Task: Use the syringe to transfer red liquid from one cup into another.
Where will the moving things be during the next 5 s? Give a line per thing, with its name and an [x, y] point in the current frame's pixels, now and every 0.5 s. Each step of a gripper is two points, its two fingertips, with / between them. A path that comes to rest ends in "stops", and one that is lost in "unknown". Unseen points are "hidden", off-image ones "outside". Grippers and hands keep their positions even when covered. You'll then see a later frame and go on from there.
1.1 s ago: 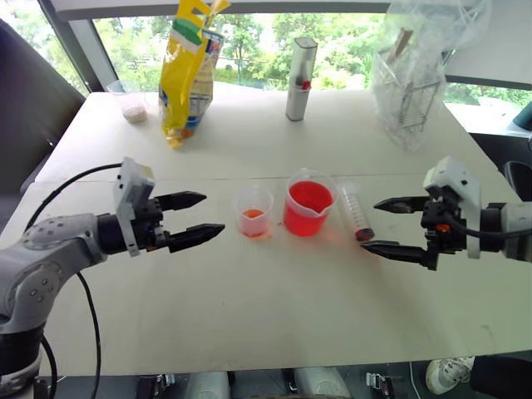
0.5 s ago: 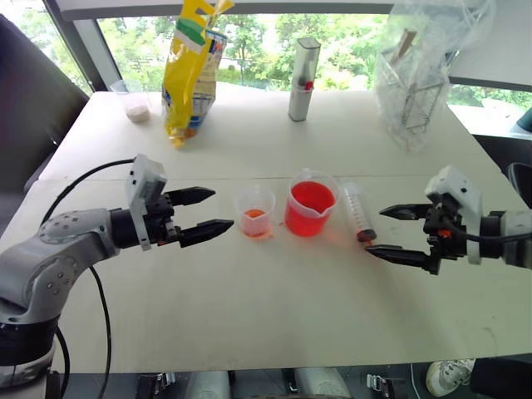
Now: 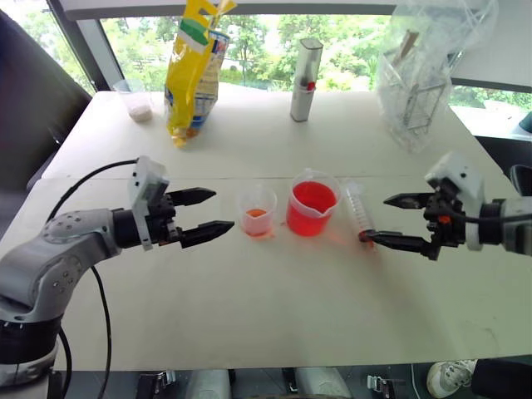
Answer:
clear plastic syringe: [357, 209] [357, 209] [356, 209] [358, 208] [355, 140] [345, 99] [313, 150] [306, 162] [307, 163] [309, 160] [311, 157]
left gripper: [217, 193]/[235, 223] [222, 191]/[240, 221] [220, 193]/[241, 222] [215, 193]/[238, 223] [222, 165]/[242, 196] [235, 137]/[252, 170] [270, 116]/[285, 151] [304, 112]/[317, 139] [318, 122]/[320, 128] [321, 116]/[322, 122] [323, 109]/[325, 116]
right gripper: [383, 202]/[366, 236] [378, 182]/[353, 200] [365, 183]/[343, 208] [358, 193]/[343, 209] [362, 128]/[337, 142] [357, 88]/[325, 99] [322, 139]/[294, 147] [315, 151]/[288, 160] [316, 152]/[289, 161] stops

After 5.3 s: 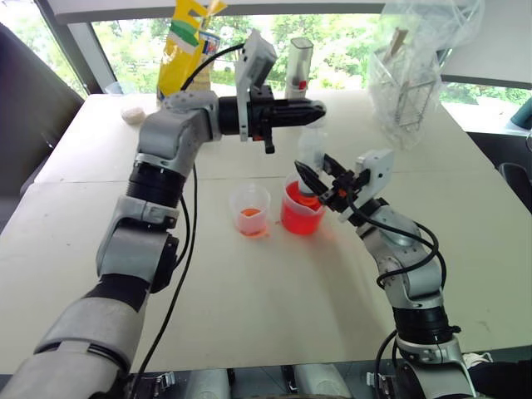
clear plastic syringe: [312, 155] [302, 161] [310, 147] [278, 95] [249, 157] [249, 159] [247, 162] [245, 164] [245, 164] [249, 161] [258, 129]
left gripper: [324, 106]/[326, 112] [310, 76]/[323, 101] [262, 60]/[282, 91] [206, 79]/[229, 110] [203, 68]/[224, 98] [243, 91]/[260, 115] [245, 104]/[256, 120] [248, 116]/[253, 125] [244, 120]/[252, 132] [234, 115]/[254, 140] [196, 147]/[216, 173]
right gripper: [321, 153]/[294, 161] [312, 161]/[286, 170] [319, 146]/[292, 155] [290, 103]/[254, 116] [258, 154]/[233, 167] [258, 155]/[232, 170] [255, 156]/[230, 170] [252, 156]/[228, 171] [252, 152]/[227, 167] [258, 149]/[233, 162] [268, 122]/[240, 134]

